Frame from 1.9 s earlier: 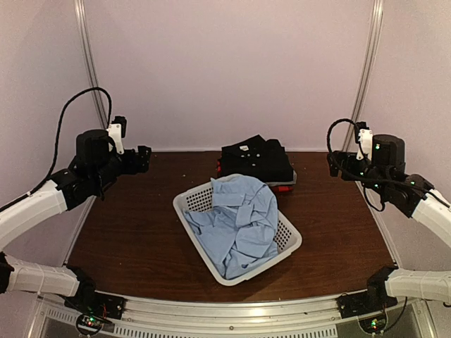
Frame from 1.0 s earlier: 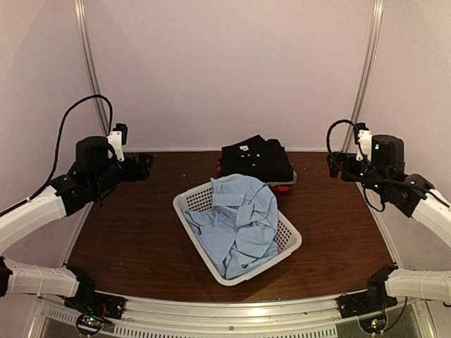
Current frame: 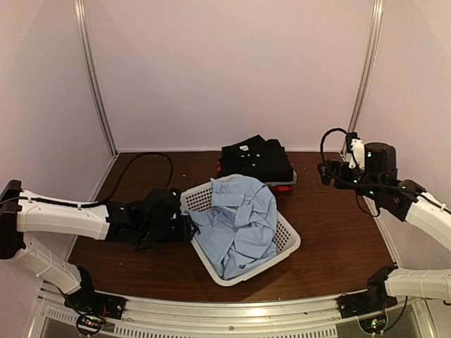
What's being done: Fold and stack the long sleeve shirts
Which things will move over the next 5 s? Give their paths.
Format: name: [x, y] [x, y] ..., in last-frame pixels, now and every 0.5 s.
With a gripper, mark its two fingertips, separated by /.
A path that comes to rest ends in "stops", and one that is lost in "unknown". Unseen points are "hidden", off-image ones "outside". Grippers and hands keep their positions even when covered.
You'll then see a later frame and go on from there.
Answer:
white perforated laundry basket: [236, 231] [206, 232] [200, 233] [179, 219] [151, 203] [128, 191] [124, 189] stops
light blue long sleeve shirt: [236, 224] [215, 230] [211, 231] [189, 217] [160, 200] [135, 187] [131, 185] stops
stack of folded black, gray and red shirts: [256, 168] [256, 168] [256, 168] [256, 168] [256, 168] [256, 168] [256, 168] [256, 168] [256, 168] [271, 164] [295, 158]
robot's left gripper: [183, 229]/[196, 227] [167, 211]/[172, 210] [166, 214]/[170, 214] [147, 198]/[150, 198] [123, 187]/[126, 187] [105, 178]/[107, 178] [84, 175]/[104, 179] [101, 146]/[125, 150] [105, 151]/[129, 153] [108, 153]/[132, 155] [113, 154]/[137, 156]
robot's right gripper: [319, 166]/[343, 169] [314, 167]/[338, 170] [312, 172]/[336, 174] [309, 173]/[333, 175] [300, 177]/[322, 179] [299, 180]/[322, 181] [275, 180]/[299, 179] [205, 177]/[228, 171] [190, 192]/[211, 188] [216, 176]/[237, 179] [255, 165]/[275, 171]

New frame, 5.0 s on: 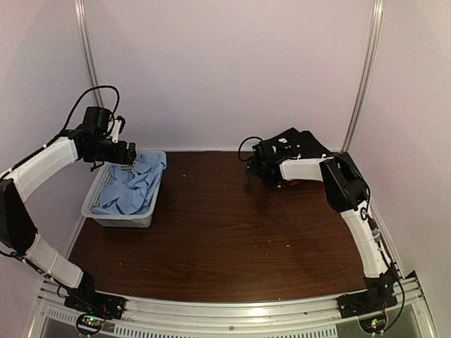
light blue long sleeve shirt: [131, 185] [131, 185] [131, 185] [131, 185] [145, 149] [199, 172] [240, 189] [248, 183] [267, 177] [260, 210] [256, 220]
robot's left gripper: [112, 154]/[136, 156] [116, 162]/[140, 164] [132, 178]/[153, 179] [139, 185]/[141, 185] [166, 95]/[166, 95] [242, 89]/[242, 89] [272, 96]/[272, 96] [273, 86]/[274, 86] [206, 101]/[207, 101] [200, 175]/[200, 175] [175, 174]/[196, 178]
robot's right gripper: [253, 165]/[273, 172] [263, 146]/[284, 154] [250, 166]/[270, 171] [241, 173]/[262, 177] [257, 152]/[278, 154] [274, 160]/[287, 154] [288, 176]/[298, 165] [272, 208]/[278, 204] [326, 146]/[326, 146] [299, 196]/[299, 196] [277, 215]/[300, 206]

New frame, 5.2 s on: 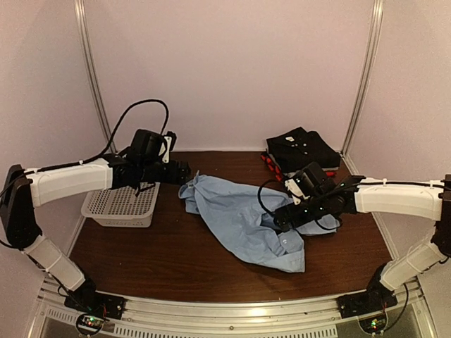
white perforated laundry basket: [124, 189] [123, 188] [115, 183] stops
robot's left gripper: [166, 169]/[190, 172] [141, 201]/[158, 207] [117, 197]/[137, 202] [180, 189]/[200, 200] [235, 218]/[252, 237] [253, 212]/[262, 227] [254, 219]/[254, 219] [227, 207]/[227, 207] [215, 183]/[215, 183] [220, 188]/[220, 188] [220, 189]/[220, 189]
robot's right gripper: [275, 222]/[299, 212] [270, 221]/[294, 211] [279, 220]/[304, 211] [286, 220]/[300, 214] [287, 214]/[293, 212] [289, 214]/[291, 214] [288, 214]/[291, 214] [290, 214]/[308, 212] [290, 220]/[308, 216] [275, 240]/[291, 231] [274, 263]/[291, 253]

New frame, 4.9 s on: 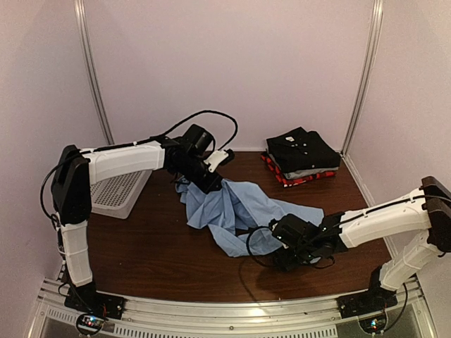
light blue long sleeve shirt: [249, 221] [249, 221] [248, 221] [248, 221] [248, 220] [250, 219] [251, 212] [248, 164] [247, 146] [236, 158] [243, 171]
robot's left gripper: [220, 189]/[220, 189] [219, 189]/[219, 189] [204, 196]/[204, 196] [211, 218]/[212, 220] [191, 219]/[202, 234] [184, 227]/[194, 239] [188, 232]/[188, 232] [158, 107]/[158, 107] [118, 84]/[118, 84] [70, 56]/[70, 56] [152, 65]/[152, 65]
robot's right gripper: [273, 262]/[291, 251] [279, 260]/[284, 257] [292, 241]/[292, 240] [319, 197]/[319, 197] [328, 195]/[328, 195] [329, 189]/[329, 189] [331, 185]/[331, 185] [354, 102]/[354, 102] [394, 67]/[394, 67] [423, 61]/[422, 61] [363, 89]/[363, 89]

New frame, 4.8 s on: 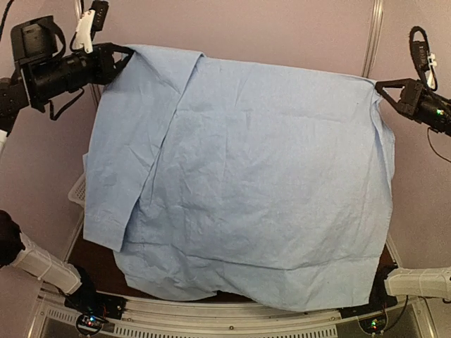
light blue long sleeve shirt: [238, 179] [254, 156] [222, 126] [230, 168] [238, 211] [235, 219] stops
robot's left gripper: [134, 53]/[134, 53] [148, 85]/[148, 85] [66, 59]/[66, 59] [123, 53]/[123, 53] [168, 139]/[168, 139] [182, 165]/[182, 165] [170, 151]/[188, 155] [160, 151]/[182, 154] [171, 209]/[191, 212] [163, 231]/[182, 234] [161, 231]/[178, 236]
robot's right gripper: [375, 85]/[375, 85] [367, 89]/[367, 89] [409, 75]/[409, 75] [392, 82]/[392, 82] [323, 142]/[323, 142] [308, 167]/[308, 167] [307, 153]/[317, 151] [306, 171]/[323, 170] [288, 234]/[303, 232] [295, 243]/[311, 242] [299, 245]/[315, 244]

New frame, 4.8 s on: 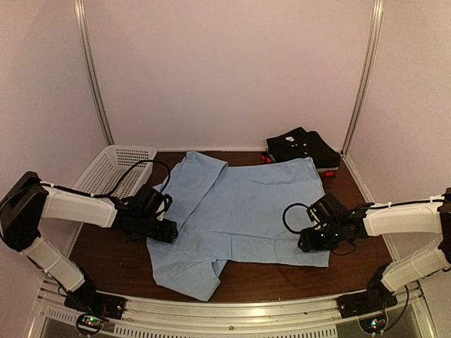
light blue long sleeve shirt: [235, 220] [235, 220] [235, 220] [235, 220] [235, 220] [235, 220] [235, 220] [236, 223] [234, 230] stops
robot's left gripper: [161, 230]/[177, 234] [164, 231]/[178, 236] [171, 233]/[171, 233] [191, 177]/[191, 177] [192, 147]/[197, 149] [174, 161]/[196, 166] [177, 228]/[197, 235] [173, 246]/[194, 255] [162, 254]/[184, 264] [185, 243]/[207, 258] [196, 283]/[210, 306]
robot's right gripper: [299, 245]/[315, 244] [299, 245]/[315, 244] [299, 245]/[314, 245] [299, 246]/[314, 245] [301, 243]/[315, 243] [299, 242]/[314, 241] [298, 246]/[313, 245] [306, 247]/[322, 247] [315, 247]/[331, 248] [296, 253]/[312, 253] [292, 251]/[308, 250]

